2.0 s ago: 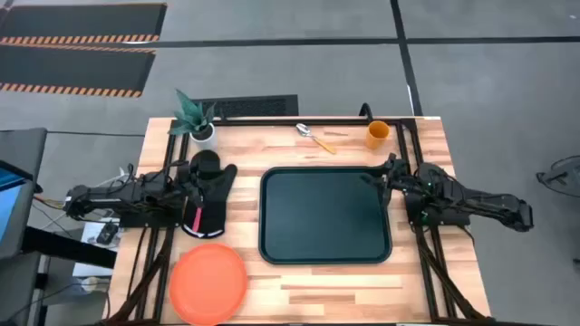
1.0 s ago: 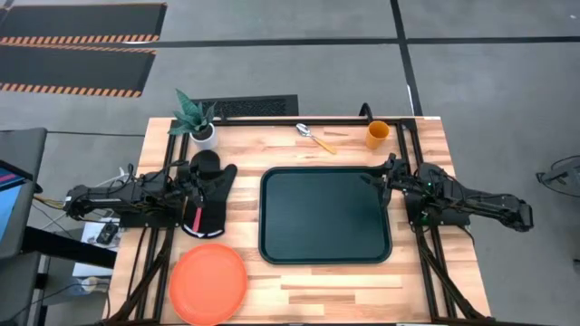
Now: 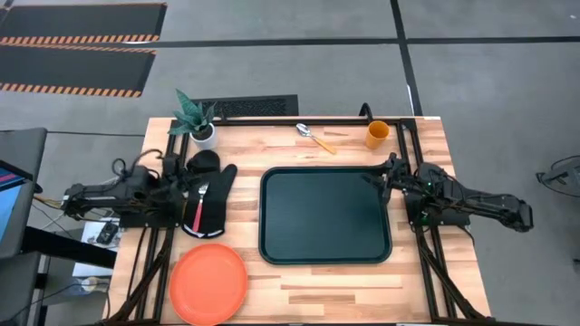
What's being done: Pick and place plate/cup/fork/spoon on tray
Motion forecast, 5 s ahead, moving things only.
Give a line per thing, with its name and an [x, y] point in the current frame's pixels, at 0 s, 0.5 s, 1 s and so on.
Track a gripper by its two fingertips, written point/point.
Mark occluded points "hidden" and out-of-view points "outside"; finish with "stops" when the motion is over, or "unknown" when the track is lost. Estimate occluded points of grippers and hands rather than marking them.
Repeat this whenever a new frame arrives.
fork with pink handle: [199, 207] [199, 207] [199, 207] [199, 207] [201, 207] [218, 200] [250, 181] [271, 171] [280, 174] [290, 178] [294, 179]
robot's left gripper: [218, 167]/[215, 173] [195, 188]/[205, 190] [202, 192]/[212, 195] [200, 201]/[210, 203] [206, 206]/[207, 207] [218, 201]/[219, 201] [260, 180]/[261, 181] [288, 167]/[288, 167] [303, 178]/[302, 177] stops
robot's right gripper: [361, 174]/[363, 166] [362, 169]/[364, 162] [362, 169]/[364, 162] [362, 169]/[364, 162] [362, 169]/[364, 162] [362, 169]/[364, 162] [363, 166]/[364, 163] [365, 153]/[365, 151] [336, 148]/[338, 138] [318, 150]/[315, 138] [312, 154]/[309, 146]

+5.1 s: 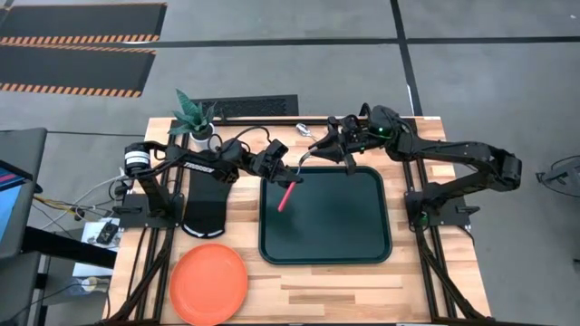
fork with pink handle: [294, 179] [298, 183] [313, 195] [306, 204] [306, 206] [303, 212] [300, 218] [299, 219] [299, 216] [296, 218] [293, 221]
robot's left gripper: [302, 180]/[301, 179] [307, 185]/[305, 184] [310, 183]/[310, 183] [310, 181]/[310, 181] [310, 181]/[310, 181] [311, 180]/[311, 180] [302, 191]/[303, 191] [298, 195]/[298, 195] [298, 193]/[298, 193] [294, 197]/[294, 197] [290, 201]/[290, 201]
robot's right gripper: [312, 152]/[310, 147] [315, 154]/[314, 154] [322, 168]/[322, 168] [313, 176]/[313, 176] [311, 178]/[311, 177] [310, 177]/[310, 176] [322, 156]/[323, 152] [329, 159]/[330, 154] [326, 163]/[327, 158] stops

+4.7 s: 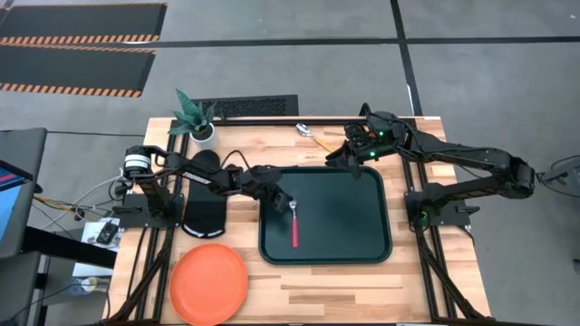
spoon with orange handle: [315, 139] [315, 139] [315, 139] [315, 139] [315, 139] [314, 140] [319, 143] [323, 145] stops
robot's left gripper: [292, 199]/[292, 199] [289, 202]/[289, 202] [288, 200]/[289, 201] [289, 183]/[291, 184] [274, 154]/[277, 156] [270, 157]/[275, 159] stops
robot's right gripper: [326, 163]/[326, 158] [326, 163]/[326, 158] [326, 163]/[326, 158] [320, 143]/[324, 136] [318, 146]/[325, 139] [324, 153]/[328, 149] [325, 145]/[325, 145] [323, 148]/[330, 142] [331, 154]/[332, 153] [335, 144]/[335, 144] [333, 146]/[335, 144]

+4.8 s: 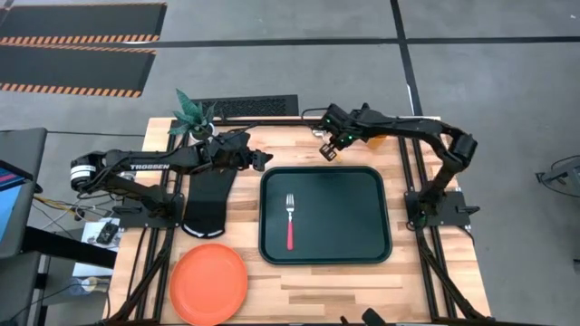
robot's right gripper: [334, 143]/[334, 143] [330, 153]/[337, 147] [333, 154]/[334, 153] [322, 149]/[322, 149] [316, 151]/[322, 144] [328, 151]/[329, 150] [328, 146]/[328, 146] [317, 146]/[322, 140] [329, 151]/[336, 144] [336, 150]/[338, 147] [334, 150]/[334, 150]

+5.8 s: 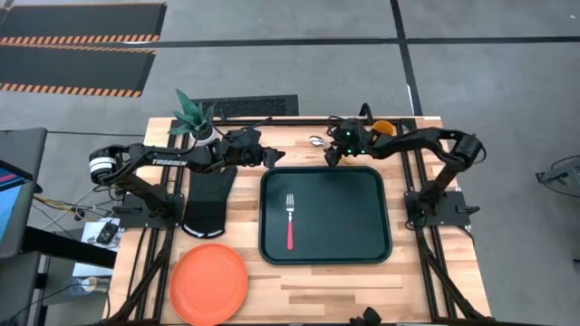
spoon with orange handle: [331, 149] [331, 149] [331, 149] [331, 149] [331, 149] [331, 149] [331, 149] [331, 150] [332, 151] [330, 148] [323, 139]
robot's left gripper: [278, 150]/[285, 153] [276, 147]/[284, 151] [275, 146]/[283, 150] [275, 144]/[283, 149] [275, 144]/[283, 149] [274, 143]/[282, 149] [274, 143]/[282, 149] [273, 142]/[282, 148] [273, 140]/[281, 146] [273, 140]/[281, 146] [284, 135]/[288, 140]
robot's right gripper: [323, 151]/[330, 144] [335, 150]/[343, 143] [327, 148]/[334, 141] [328, 150]/[335, 143] [328, 154]/[336, 147] [324, 155]/[333, 148] [323, 149]/[332, 141] [323, 152]/[331, 147] [328, 155]/[330, 154] [327, 142]/[328, 141] [319, 134]/[319, 134]

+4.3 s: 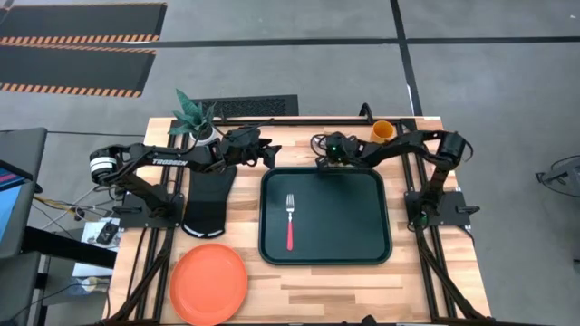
spoon with orange handle: [333, 151] [326, 143] [319, 139] [307, 147] [299, 153] [297, 158] [291, 172] [283, 193] [275, 214] stops
robot's left gripper: [272, 141]/[281, 146] [276, 141]/[284, 146] [283, 122]/[284, 125] [289, 125]/[287, 131] [291, 128]/[289, 134] [291, 130]/[291, 130] [290, 161]/[290, 161] [280, 193]/[281, 193] [276, 197]/[276, 197] stops
robot's right gripper: [326, 151]/[327, 150] [324, 135]/[324, 135] [318, 134]/[319, 134] [305, 144]/[305, 144] [296, 149]/[296, 148] [295, 152]/[295, 151] [326, 148]/[327, 144] [331, 151]/[333, 147] stops

